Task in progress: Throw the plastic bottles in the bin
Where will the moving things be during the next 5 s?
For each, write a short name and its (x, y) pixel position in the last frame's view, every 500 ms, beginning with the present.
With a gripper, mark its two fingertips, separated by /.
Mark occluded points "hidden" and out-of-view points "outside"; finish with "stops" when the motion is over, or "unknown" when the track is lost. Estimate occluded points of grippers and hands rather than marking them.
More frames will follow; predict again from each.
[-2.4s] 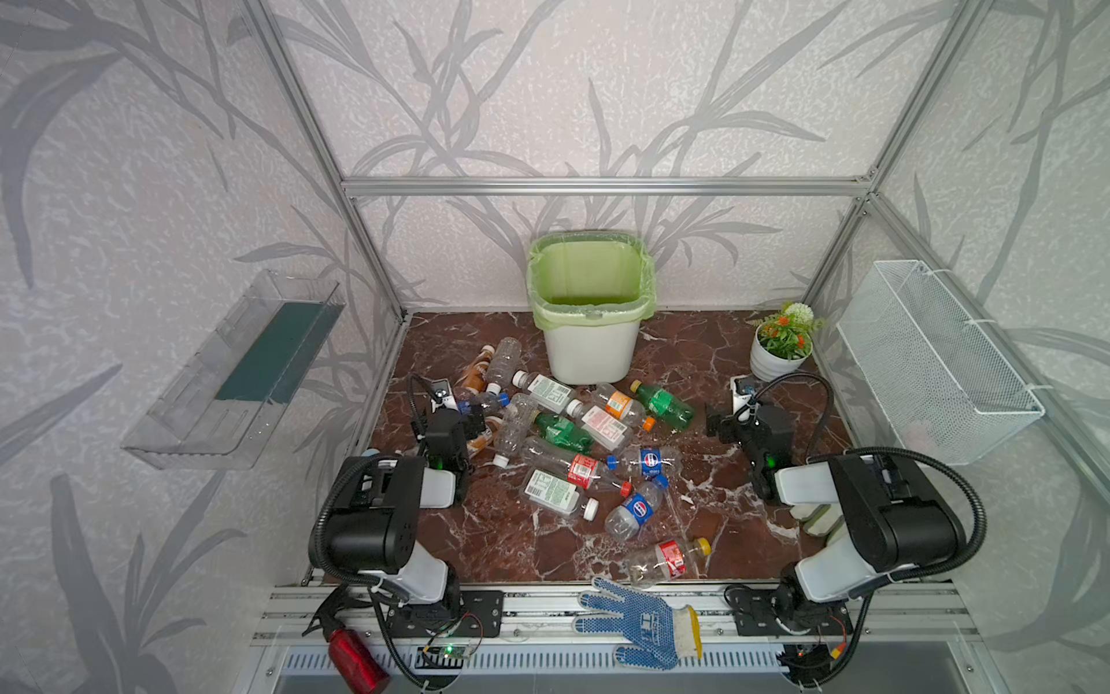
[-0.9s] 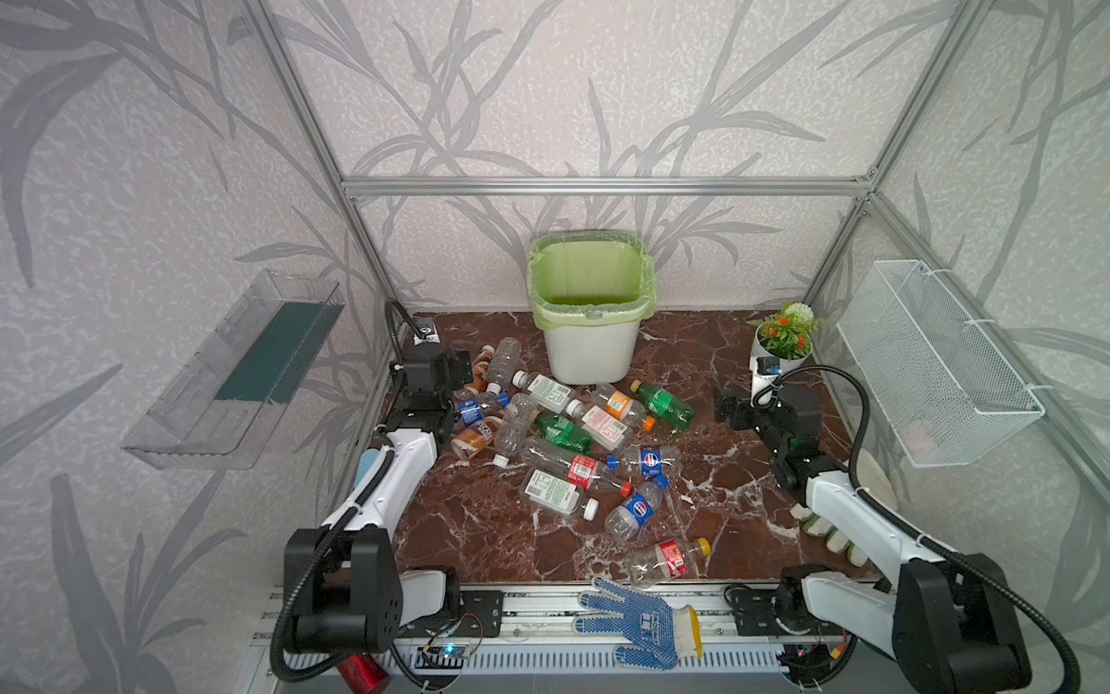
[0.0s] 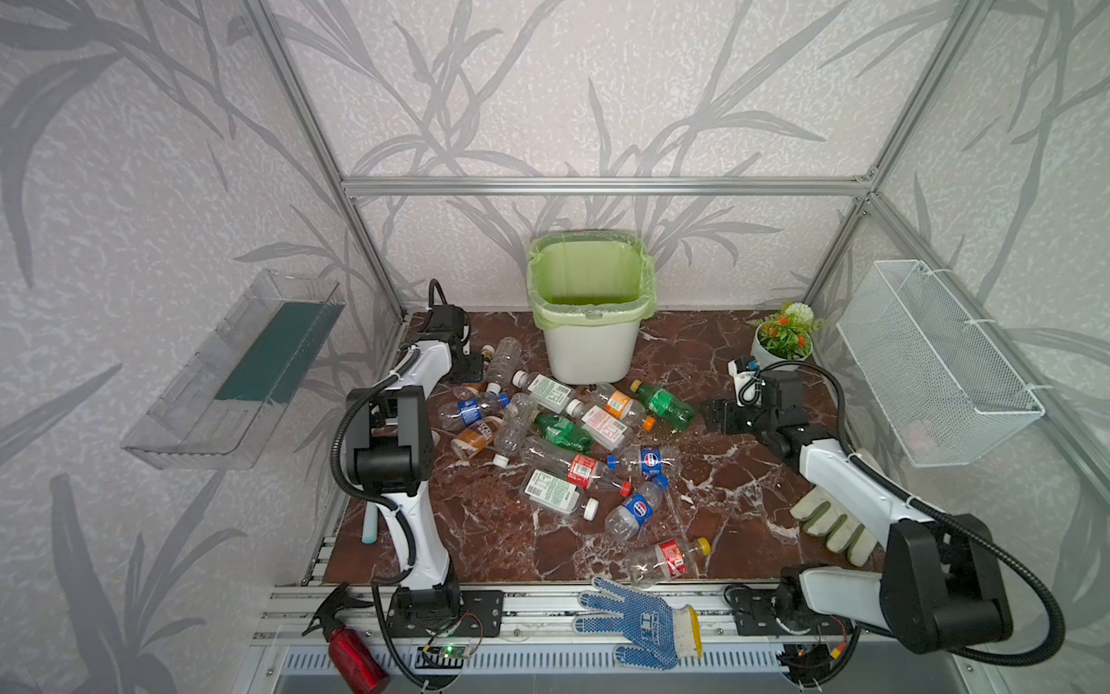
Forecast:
brown coffee bottle: (475, 370) (472, 370) (470, 365) (383, 216) (564, 227) hidden hidden hidden hidden hidden hidden
clear bottle with white cap: (503, 364) (503, 364) (503, 364) (503, 364) (503, 364) (503, 364) (503, 364) (503, 364) (503, 364) (503, 364) (477, 310)
robot's left gripper: (453, 374)/(478, 374) (461, 375)/(485, 374) (470, 374)/(480, 372) (393, 232)/(408, 229) (555, 247)/(578, 247) (461, 242)/(519, 245) (478, 349)/(514, 347) (493, 350)/(519, 350) (494, 360)/(518, 360) (496, 369)/(521, 369) (489, 332)/(508, 330)

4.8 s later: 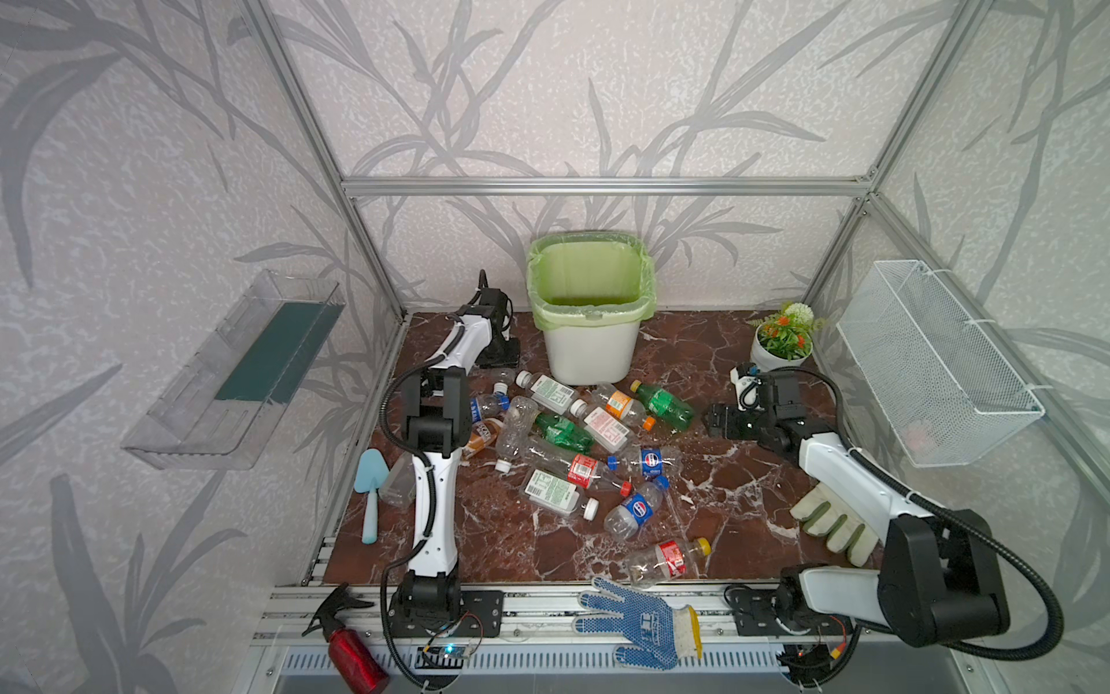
clear bottle with white cap: (503, 364) (463, 243) (576, 224) hidden hidden hidden hidden hidden hidden hidden hidden
red-label bottle with yellow cap: (666, 560) (666, 560) (666, 560) (666, 560) (666, 560) (666, 560) (666, 560) (669, 563) (675, 567) (724, 417) (695, 273)
robot's left gripper: (498, 365)/(516, 364) (421, 213)/(448, 208) (566, 246)/(606, 246) (479, 253)/(536, 257) (457, 376)/(504, 367) (466, 387)/(511, 379) (469, 391)/(513, 381) (474, 397)/(517, 387) (473, 400)/(516, 390) (464, 408)/(508, 396) (460, 418)/(503, 404)
robot's right gripper: (702, 417)/(737, 418) (706, 408)/(743, 409) (707, 409)/(745, 410) (708, 408)/(746, 408) (685, 422)/(726, 416) (685, 476)/(726, 495) (667, 531)/(707, 570) (648, 546)/(684, 586) (665, 554)/(684, 578) (694, 408)/(712, 428) (740, 224)/(759, 233)

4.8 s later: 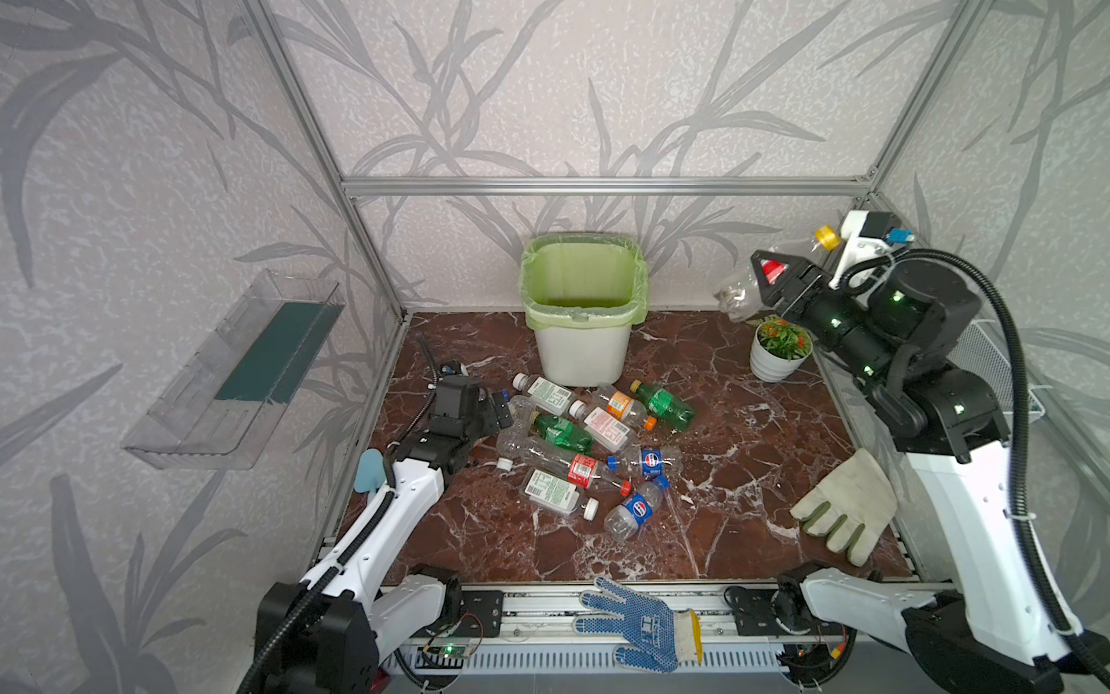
red-label bottle with yellow cap: (772, 274) (557, 271) hidden hidden hidden hidden hidden hidden hidden hidden hidden
clear bottle with white cap: (515, 432) (515, 432) (515, 432) (515, 432) (515, 432) (515, 432) (515, 432) (515, 432) (514, 406) (458, 284) (578, 252)
robot's left gripper: (460, 416)/(503, 402) (461, 424)/(503, 410) (452, 420)/(496, 406) (449, 421)/(494, 408) (477, 422)/(512, 417) (500, 421)/(529, 419) (504, 427)/(531, 425) (506, 428)/(533, 426) (511, 416)/(532, 415) (435, 259)/(466, 256) (562, 246)/(608, 249)
robot's right gripper: (753, 255)/(774, 266) (554, 271)/(592, 269) (656, 220)/(700, 223) (637, 283)/(679, 285) (688, 354)/(725, 365) (698, 403)/(732, 416) (708, 401)/(741, 418) (717, 402)/(749, 421) (722, 401)/(752, 422) (735, 394)/(764, 417) (731, 396)/(757, 419)

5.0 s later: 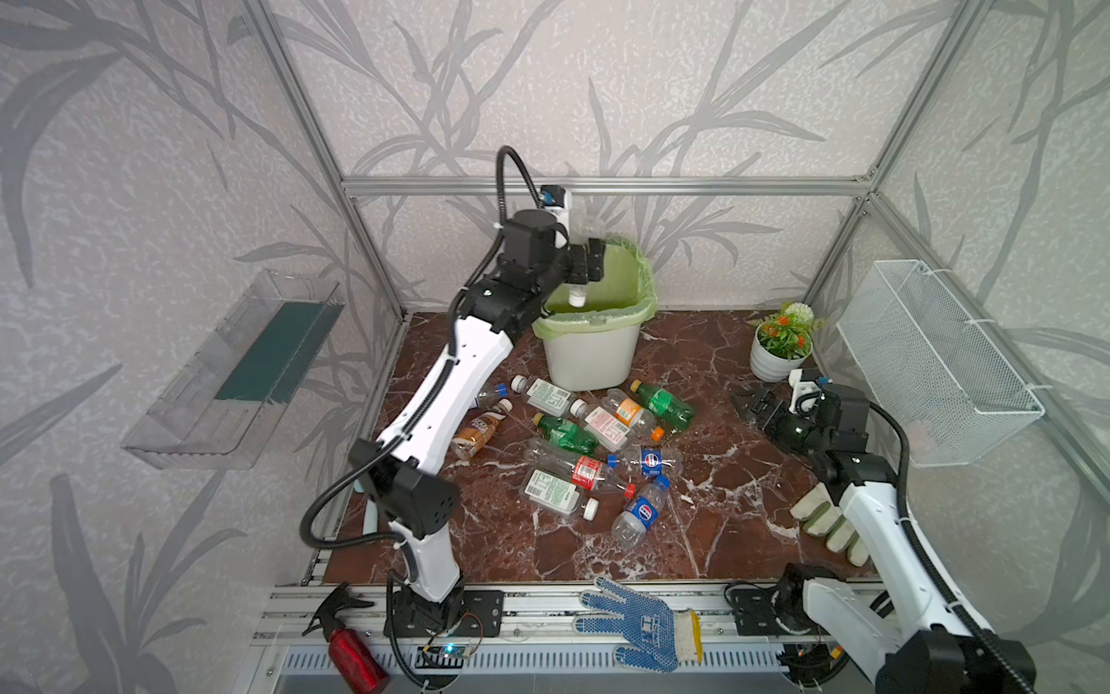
blue-label water bottle: (640, 512) (640, 512) (640, 512) (640, 512) (646, 513) (681, 480) (777, 294) (578, 274) hidden hidden hidden
robot's left gripper: (558, 238)/(602, 241) (462, 262)/(524, 262) (469, 355)/(522, 354) (467, 365)/(519, 363) (455, 373)/(507, 370) (439, 383)/(490, 374) (430, 405)/(477, 388) (436, 412)/(481, 395) (432, 413)/(478, 397) (447, 413)/(488, 409) (459, 420)/(493, 426)
robot's right gripper: (731, 396)/(757, 419) (723, 415)/(748, 443) (658, 481)/(691, 506) (631, 501)/(666, 525) (633, 505)/(653, 520) (657, 486)/(673, 496) (794, 271)/(812, 278) (581, 257)/(615, 262) (662, 254)/(700, 258) (696, 323)/(726, 334) (719, 377)/(744, 396)

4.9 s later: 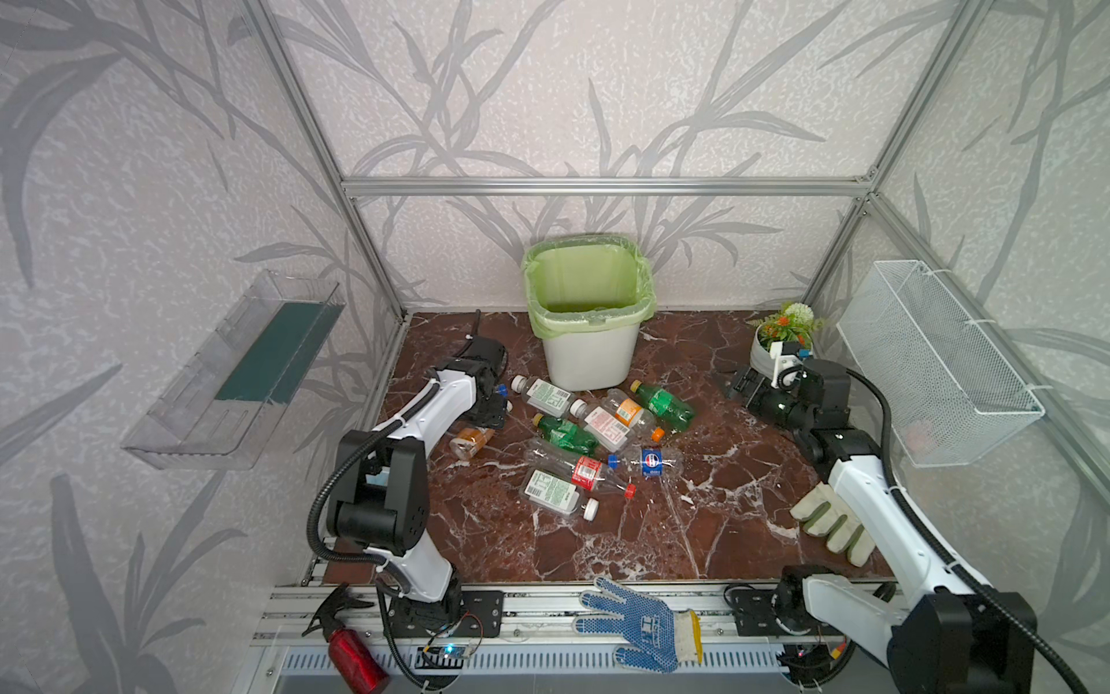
amber tea bottle: (480, 430) (481, 430) (485, 428) (477, 396) (450, 276) (569, 293) (599, 294) stops
robot's left gripper: (457, 417)/(492, 422) (467, 427)/(496, 434) (475, 435)/(498, 443) (482, 418)/(501, 423) (405, 265)/(436, 262) (551, 267)/(596, 270) (463, 284)/(521, 285) (472, 365)/(523, 366) (478, 373)/(527, 375) (476, 379)/(525, 380) (472, 383)/(521, 383)
robot's right gripper: (713, 372)/(739, 390) (728, 385)/(751, 407) (729, 386)/(748, 410) (731, 382)/(749, 407) (738, 379)/(754, 403) (755, 380)/(769, 407) (751, 388)/(766, 416) (689, 446)/(707, 482) (660, 458)/(676, 497) (649, 447)/(665, 485) (654, 448)/(667, 476)

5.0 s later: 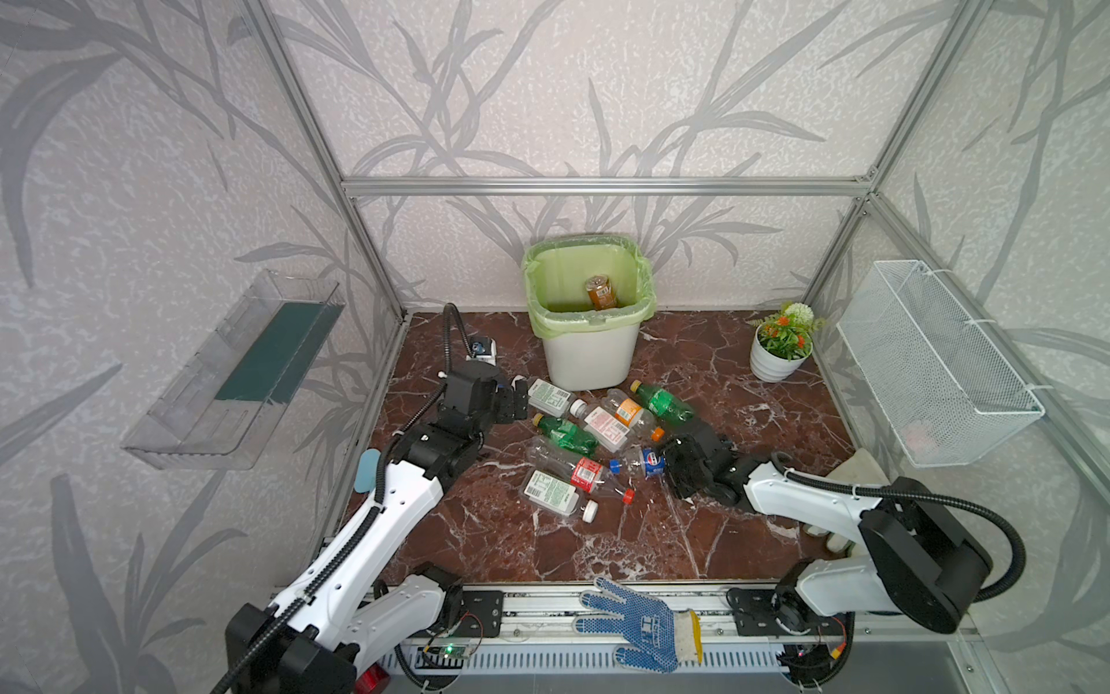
Pepsi bottle with blue cap: (649, 460) (669, 462) (692, 470) (696, 446) (731, 359) (695, 272) (569, 299) (586, 304) stops
robot's left gripper: (472, 383)/(521, 383) (469, 388)/(518, 388) (470, 391)/(518, 390) (470, 393)/(518, 391) (449, 412)/(494, 401) (450, 421)/(494, 406) (445, 419)/(489, 402) (416, 424)/(464, 409) (391, 443)/(441, 442) (395, 462)/(438, 460) (405, 469)/(441, 466)
robot's right gripper: (654, 448)/(667, 476) (668, 445)/(676, 467) (701, 456)/(716, 488) (701, 460)/(714, 483) (698, 312)/(717, 322) (670, 202)/(691, 210) (602, 240)/(643, 245) (658, 305)/(689, 314) (714, 371)/(739, 390) (731, 384)/(754, 406) (734, 384)/(756, 407)

